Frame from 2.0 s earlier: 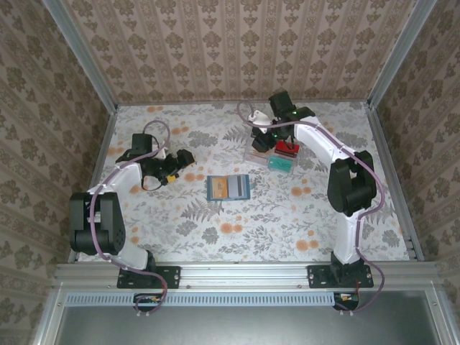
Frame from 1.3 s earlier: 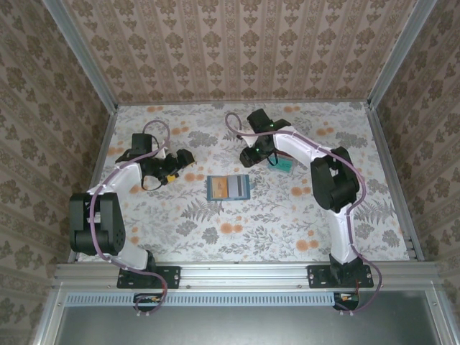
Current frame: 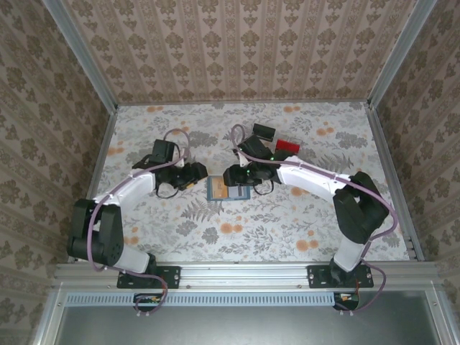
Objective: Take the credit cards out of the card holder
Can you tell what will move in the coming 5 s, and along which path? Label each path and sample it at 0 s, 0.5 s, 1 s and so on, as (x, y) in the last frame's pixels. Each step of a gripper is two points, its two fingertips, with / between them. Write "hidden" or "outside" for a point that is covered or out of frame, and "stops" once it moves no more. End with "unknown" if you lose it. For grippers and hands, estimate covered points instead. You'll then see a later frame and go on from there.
robot's left gripper: (196, 182)/(206, 176) (208, 186)/(213, 184) stops
robot's right gripper: (227, 181)/(238, 181) (224, 186)/(231, 188) (225, 189)/(230, 190) stops

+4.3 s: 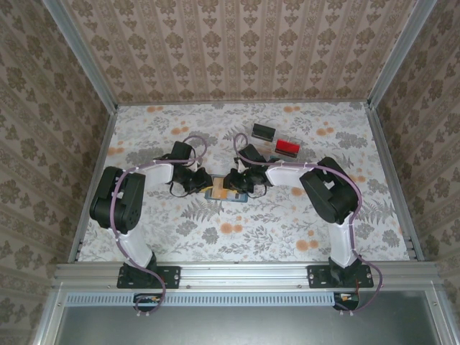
orange credit card: (220, 188) (219, 188) (229, 179) (235, 170) (228, 158) (226, 154) (225, 152) (227, 148) (245, 138) (259, 130) (257, 135)
robot's left gripper: (210, 188)/(212, 187) (210, 188)/(212, 187) (210, 187)/(213, 185) (204, 170)/(215, 163) (219, 157)/(224, 152) (224, 150)/(224, 150) (222, 147)/(222, 147) (214, 151)/(217, 147) (186, 169)/(202, 158) (179, 174)/(197, 163) (179, 174)/(198, 163)
robot's right gripper: (224, 188)/(228, 189) (224, 188)/(227, 189) (232, 186)/(233, 186) (243, 166)/(243, 167) (235, 156)/(235, 156) (232, 154)/(233, 156) (228, 151)/(229, 154) (227, 154)/(227, 155) (253, 141)/(253, 141) (266, 125)/(267, 125) (261, 136)/(261, 136)

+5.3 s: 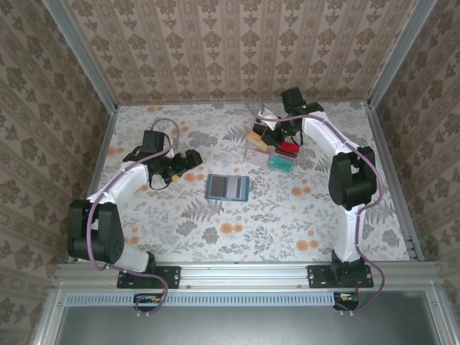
robot's left gripper: (181, 174)/(200, 163) (182, 174)/(200, 163) (183, 175)/(201, 164) (184, 176)/(202, 165) (186, 175)/(203, 164) (184, 177)/(202, 166) (174, 184)/(193, 172) (180, 183)/(197, 174) (198, 185)/(211, 179) (206, 185)/(217, 180) (207, 188)/(216, 183)
robot's right gripper: (262, 140)/(262, 140) (265, 145)/(265, 144) (265, 146)/(265, 146) (264, 148)/(265, 145) (262, 145)/(265, 141) (258, 136)/(269, 128) (231, 170)/(245, 169) (227, 190)/(239, 192) (234, 187)/(245, 190) stops

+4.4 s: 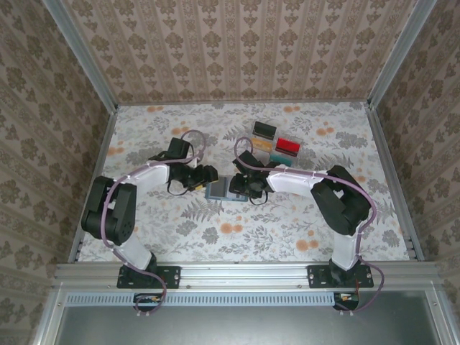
pale pink credit card: (234, 188) (234, 187) (233, 187) (232, 187) (231, 186) (231, 186) (231, 185) (228, 183) (223, 183) (218, 185) (216, 185)
robot's left gripper: (205, 185)/(217, 180) (207, 188)/(216, 183) (208, 188)/(216, 184) (207, 188)/(216, 184) (207, 188)/(216, 184) (207, 189)/(216, 185) (207, 189)/(216, 185) (207, 189)/(216, 185) (204, 188)/(212, 185) (195, 184)/(203, 180) (204, 188)/(209, 186)
robot's right gripper: (234, 189)/(245, 192) (235, 189)/(244, 192) (235, 187)/(244, 190) (235, 189)/(244, 192) (235, 189)/(242, 191) (236, 190)/(242, 191) (234, 187)/(238, 188) (227, 184)/(232, 186) (219, 183)/(224, 184) (216, 184)/(223, 186) (233, 179)/(241, 180)

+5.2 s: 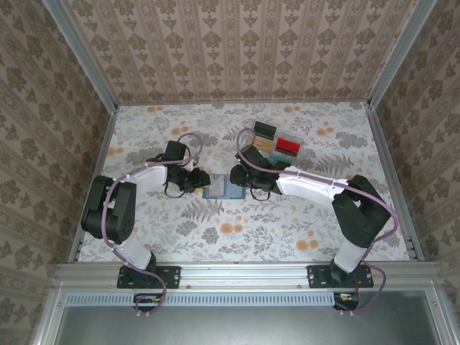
pale pink credit card: (216, 185) (216, 185) (216, 184) (221, 183) (226, 178) (223, 168) (218, 160) (216, 154) (228, 146) (248, 147) (256, 156)
robot's left gripper: (205, 187)/(209, 185) (206, 185)/(210, 183) (208, 186)/(211, 184) (206, 186)/(211, 183) (202, 183)/(210, 178) (211, 168)/(219, 161) (216, 153)/(216, 153) (215, 147)/(215, 147) (195, 161)/(205, 150) (180, 173)/(199, 164) (179, 175)/(198, 167)
robot's right gripper: (234, 176)/(243, 178) (224, 184)/(230, 186) (221, 184)/(225, 185) (225, 182)/(225, 182) (233, 176)/(234, 177) (228, 165)/(229, 165) (225, 160)/(225, 160) (219, 160)/(220, 161) (231, 153)/(231, 154) (254, 152)/(254, 152) (261, 150)/(261, 150)

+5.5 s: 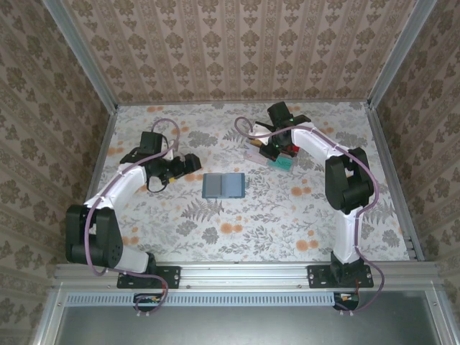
robot's left gripper: (179, 176)/(198, 167) (180, 174)/(199, 166) (180, 174)/(199, 166) (180, 174)/(200, 166) (174, 180)/(194, 171) (168, 185)/(188, 175) (170, 184)/(189, 173) (185, 185)/(199, 177) (201, 190)/(209, 186) (205, 191)/(211, 187) (210, 190)/(215, 187)
robot's right gripper: (263, 153)/(263, 152) (264, 155)/(264, 155) (264, 154)/(265, 153) (265, 154)/(267, 150) (241, 163)/(249, 158) (217, 190)/(232, 186) (221, 185)/(236, 183) (223, 185)/(235, 183) stops

